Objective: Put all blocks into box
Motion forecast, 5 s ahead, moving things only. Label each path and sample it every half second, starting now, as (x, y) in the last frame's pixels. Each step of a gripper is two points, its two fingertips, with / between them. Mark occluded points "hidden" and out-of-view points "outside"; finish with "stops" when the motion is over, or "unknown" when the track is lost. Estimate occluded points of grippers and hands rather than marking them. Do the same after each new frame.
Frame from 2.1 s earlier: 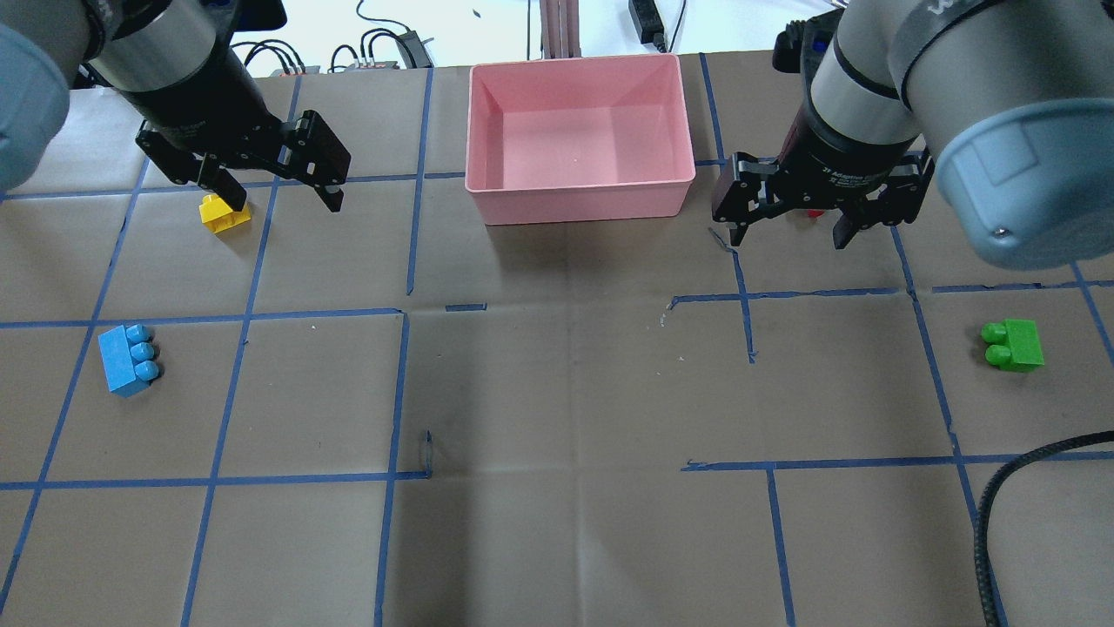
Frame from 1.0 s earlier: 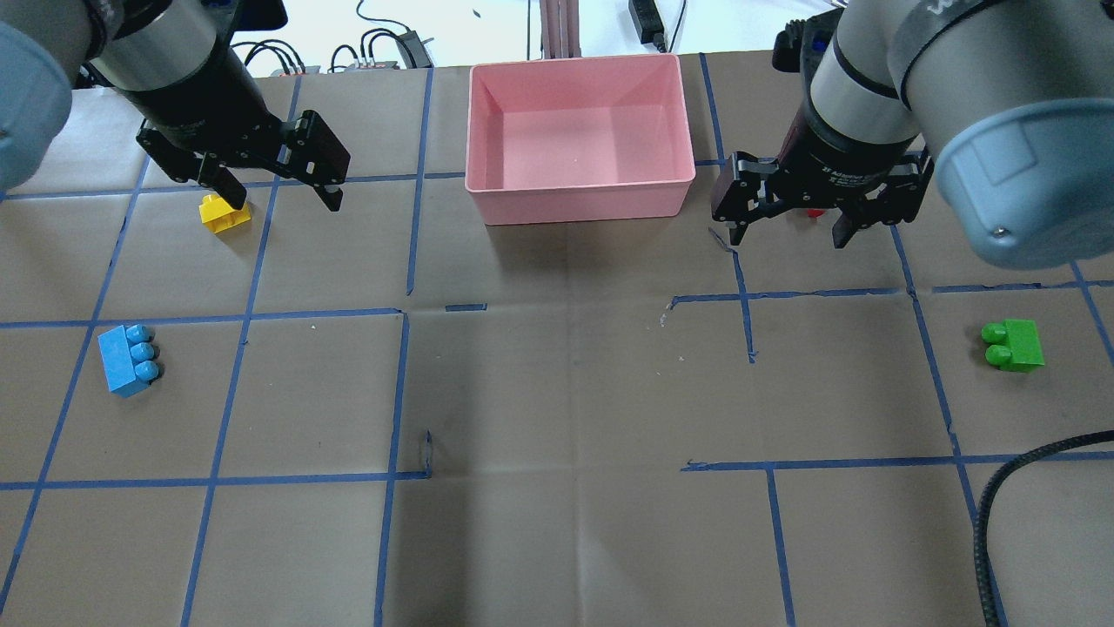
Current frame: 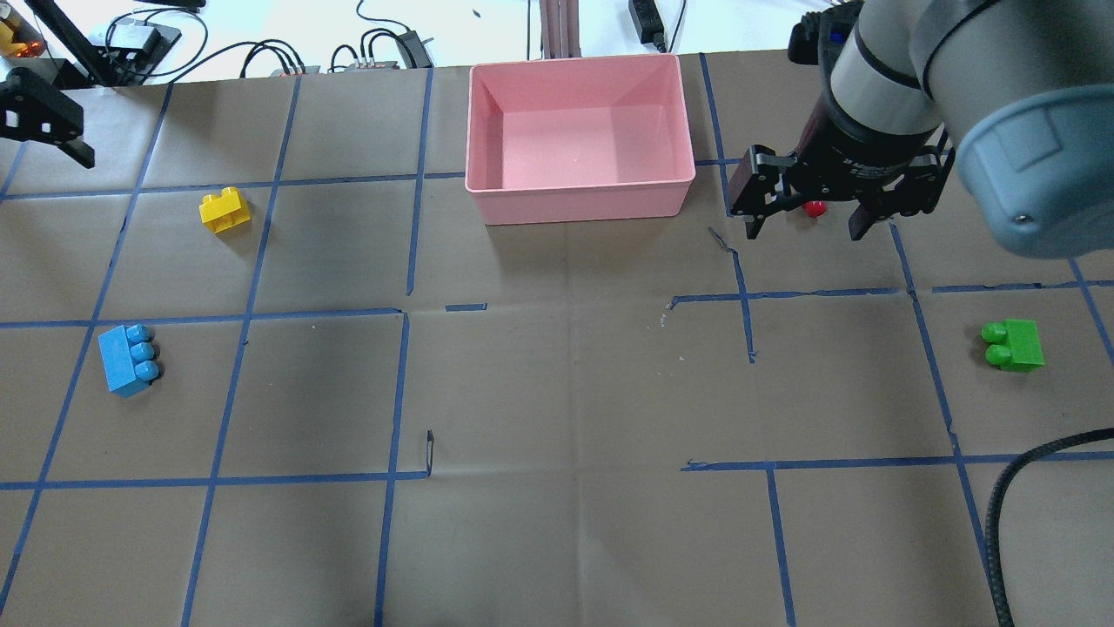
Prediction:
robot's left gripper: outside/(67, 164) outside outside outside/(40, 299) (24, 368)/(88, 326) (62, 375)/(120, 337) (76, 366)/(131, 331) (78, 362)/(133, 327) (86, 361)/(139, 326) stops
robot's right gripper: (763, 229)/(857, 229) (872, 212)/(965, 209) (956, 216)/(1045, 203) (977, 242)/(1057, 235) (1005, 261)/(1080, 258) (989, 287)/(1062, 288) (982, 305)/(1052, 309) (979, 319)/(1047, 324) (984, 332)/(1052, 337) (982, 342)/(1050, 348) (980, 345)/(1047, 350)

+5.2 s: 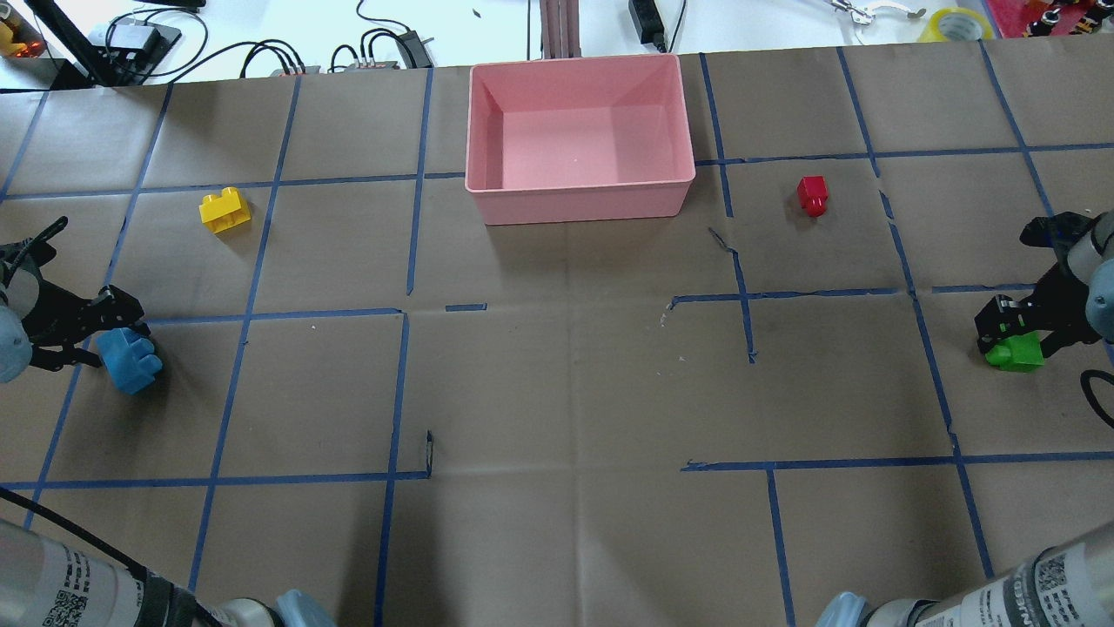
blue block: (129, 359) (130, 361) (130, 364) (121, 350) (97, 267) (87, 183) (174, 152) (272, 135) (315, 127) (437, 116) (525, 113)
green block: (1015, 347) (1044, 337) (1073, 328) (1045, 218) (834, 162) (621, 121) (565, 120) (594, 164) stops
robot's left gripper: (94, 361)/(140, 330) (101, 360)/(141, 334) (109, 361)/(143, 338) (102, 353)/(138, 330) (67, 280)/(109, 259) (61, 174)/(110, 159) (154, 142)/(201, 133) (260, 126)/(305, 120) (388, 100)/(431, 90) (489, 92)/(529, 80) (502, 111)/(542, 100)
robot's right gripper: (982, 346)/(1044, 351) (997, 352)/(1042, 355) (1031, 339)/(1080, 342) (1020, 229)/(1073, 228) (804, 134)/(852, 136) (588, 123)/(630, 133) (535, 105)/(583, 119) (564, 82)/(624, 95) (722, 86)/(781, 91) (809, 137)/(870, 132) (809, 163)/(868, 155)

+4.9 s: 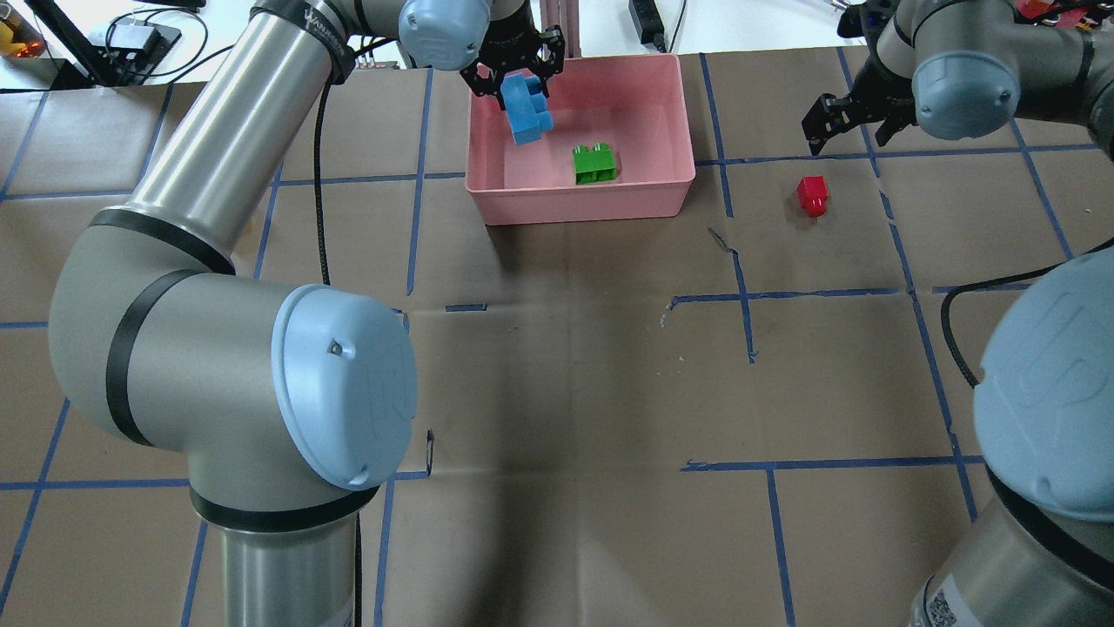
blue block: (526, 108) (524, 127) (522, 146) (520, 160) stops
red block: (813, 195) (813, 195) (813, 195) (815, 193) (822, 186) (844, 150) (724, 99) (598, 102) (553, 122) stops
robot's left gripper: (503, 108)/(541, 97) (494, 104)/(549, 86) (446, 70)/(507, 49) (297, 54)/(359, 33) (168, 103)/(228, 88) (133, 116)/(182, 128) (148, 104)/(169, 142) (193, 146)/(204, 186) (209, 173)/(222, 213) (210, 181)/(222, 220) (213, 182)/(225, 222)
robot's right gripper: (813, 156)/(873, 149) (802, 176)/(859, 169) (790, 198)/(845, 192) (788, 203)/(836, 197) (810, 191)/(831, 189) (832, 133)/(857, 131) (691, 98)/(716, 102) (549, 110)/(571, 117) (520, 85)/(571, 101) (540, 73)/(603, 90) (620, 79)/(696, 79)

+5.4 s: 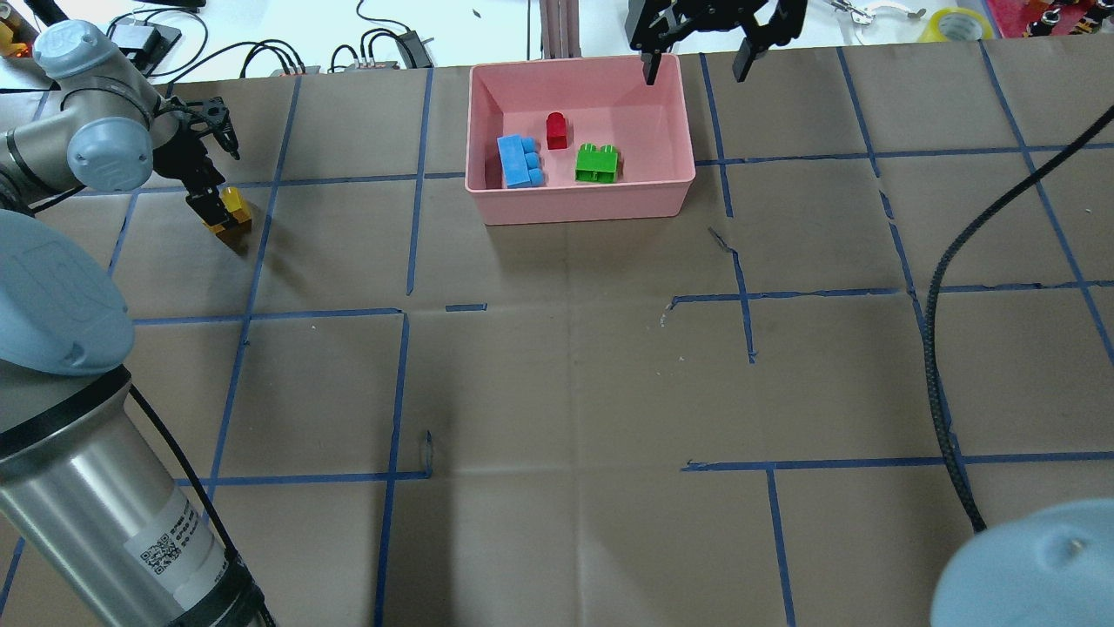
yellow block: (225, 211) (225, 211) (222, 213) (216, 209) (211, 184) (225, 144) (343, 95) (462, 93) (505, 102) (515, 145) (515, 146)
robot's left gripper: (216, 185)/(228, 224) (219, 193)/(229, 227) (218, 196)/(226, 222) (211, 190)/(219, 217) (184, 154)/(199, 180) (226, 112)/(254, 130) (322, 83)/(359, 88) (440, 87)/(479, 82) (491, 105)/(529, 98) (476, 97)/(536, 88) (411, 64)/(480, 54)
robot's right gripper: (684, 91)/(772, 85) (736, 199)/(829, 186) (739, 221)/(832, 209) (741, 217)/(837, 206) (740, 239)/(836, 228) (741, 249)/(836, 238) stops

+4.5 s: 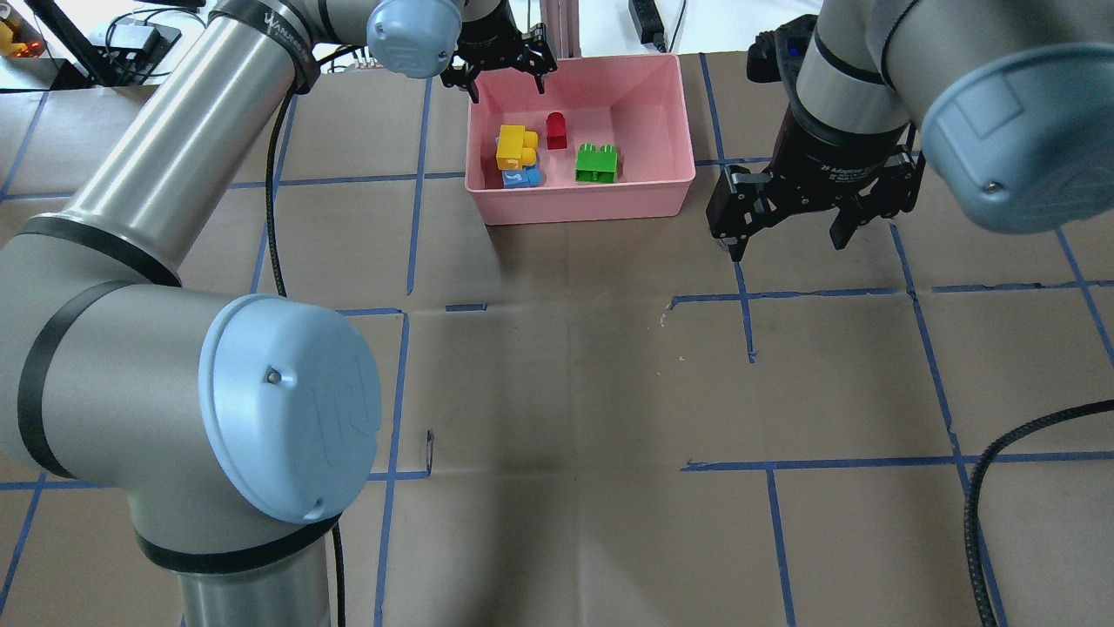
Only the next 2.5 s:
robot's left gripper: (475, 96)/(535, 87) (408, 64)/(476, 54) (301, 93)/(375, 91) (250, 144)/(334, 146) (243, 176)/(331, 177) (241, 185)/(330, 187)

